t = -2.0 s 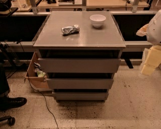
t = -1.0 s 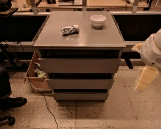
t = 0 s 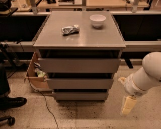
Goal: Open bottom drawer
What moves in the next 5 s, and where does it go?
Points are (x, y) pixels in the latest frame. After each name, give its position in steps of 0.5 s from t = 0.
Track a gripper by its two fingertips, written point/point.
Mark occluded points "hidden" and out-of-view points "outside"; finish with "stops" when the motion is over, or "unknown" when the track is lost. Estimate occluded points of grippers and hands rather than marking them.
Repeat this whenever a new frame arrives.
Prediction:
robot gripper: (118, 80)/(123, 115) (117, 81)/(122, 116) (116, 85)/(119, 120) (108, 92)/(112, 123) (101, 99)/(104, 127) (95, 104)/(97, 128) (93, 103)/(94, 128) (89, 102)/(88, 126) (88, 100)/(86, 124) (87, 98)/(85, 121) (85, 96)/(82, 117)

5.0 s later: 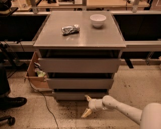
gray bottom drawer: (80, 95) (80, 95) (80, 95) (80, 95) (80, 95) (80, 96) (80, 100) stops
robot gripper: (85, 96)/(82, 117) (86, 92)/(81, 112) (86, 90)/(81, 109) (87, 89)/(81, 107) (86, 91)/(82, 105) (86, 94)/(84, 101) (86, 102)/(85, 107) (87, 101)/(86, 108) (88, 95)/(87, 115) (87, 94)/(86, 116) (87, 94)/(86, 116)

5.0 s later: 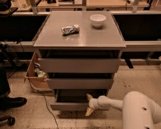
gray bottom drawer: (80, 100) (80, 100) (80, 102) (80, 103) stops
robot gripper: (87, 94)/(86, 116) (88, 100)/(87, 113) (90, 105)/(89, 113) (91, 108)/(91, 114) (93, 108)/(92, 117) (94, 100)/(93, 120) (88, 95)/(87, 113) (82, 94)/(81, 104) (79, 96)/(79, 100) (78, 98)/(77, 100) (78, 100)/(78, 102)

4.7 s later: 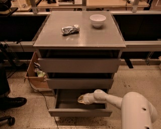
gray bottom drawer: (80, 103) (80, 103) (80, 103) (80, 104) (80, 104) (80, 105) (80, 106) (80, 107) (80, 108) stops
robot gripper: (78, 100)/(78, 101) (79, 101)/(78, 102) (79, 102)/(79, 104) (79, 106)/(79, 107) (80, 107)/(80, 109) (82, 110)/(82, 111) (83, 112)/(84, 114) (85, 114)/(85, 116) (85, 115)/(86, 117) (87, 117)/(87, 119) (88, 119)/(88, 120)

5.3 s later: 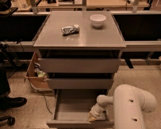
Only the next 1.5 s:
robot gripper: (88, 119)/(89, 121) (87, 119)/(88, 121) (85, 115)/(86, 117) (84, 107)/(84, 109)

